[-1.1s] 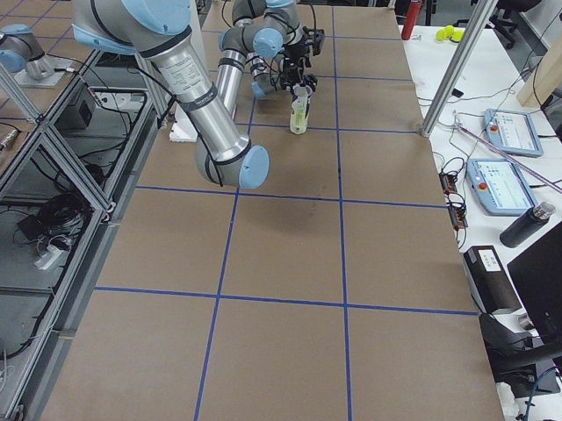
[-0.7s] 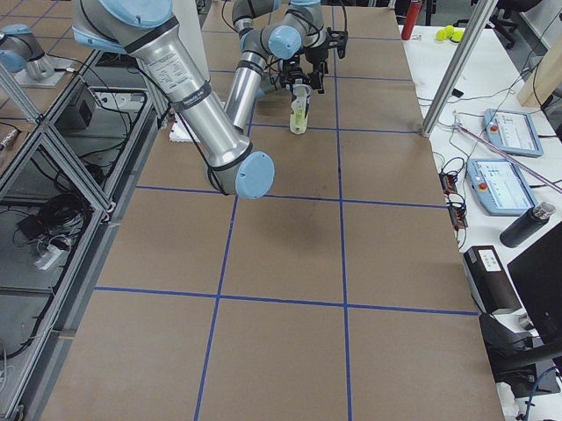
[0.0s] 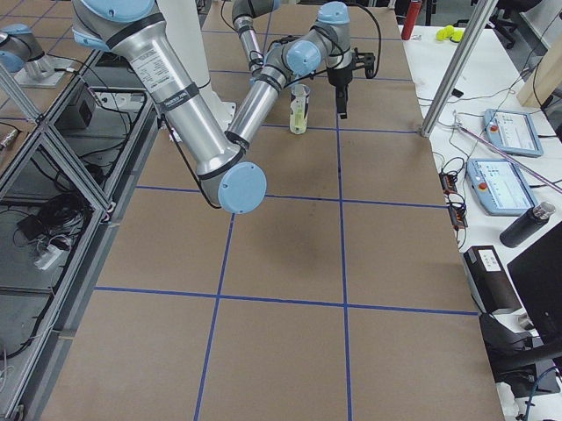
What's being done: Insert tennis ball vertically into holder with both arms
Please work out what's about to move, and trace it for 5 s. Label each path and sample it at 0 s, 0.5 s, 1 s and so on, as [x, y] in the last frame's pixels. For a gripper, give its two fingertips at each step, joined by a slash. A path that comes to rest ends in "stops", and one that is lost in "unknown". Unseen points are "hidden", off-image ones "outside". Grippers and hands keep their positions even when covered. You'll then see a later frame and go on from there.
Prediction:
robot's left gripper: [312, 78]/[291, 80] [311, 61]/[289, 63] [326, 39]/[305, 41] [355, 24]/[337, 28] outside/[354, 3] [359, 2]/[349, 5] outside/[351, 0] outside/[353, 3] outside/[348, 4] [346, 1]/[342, 7] [341, 3]/[339, 9]
robot's right gripper: [346, 106]/[346, 124] [363, 152]/[366, 171] [364, 211]/[372, 235] [351, 245]/[359, 272] [346, 252]/[354, 279] [343, 256]/[350, 284] [340, 259]/[347, 287] [338, 270]/[343, 299] [329, 282]/[332, 313] [325, 291]/[326, 322] [323, 294]/[323, 325]

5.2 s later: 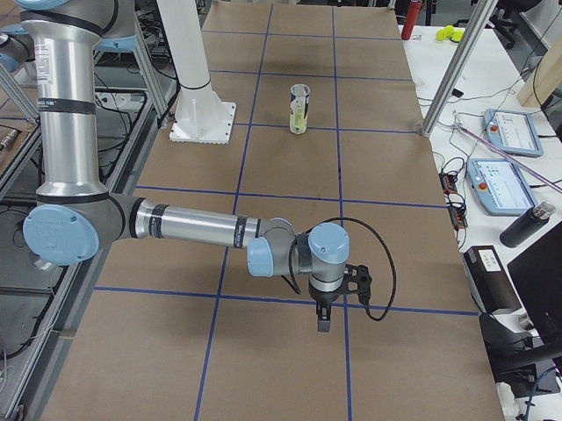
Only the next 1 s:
robot's left gripper: [339, 2]/[338, 8] outside outside

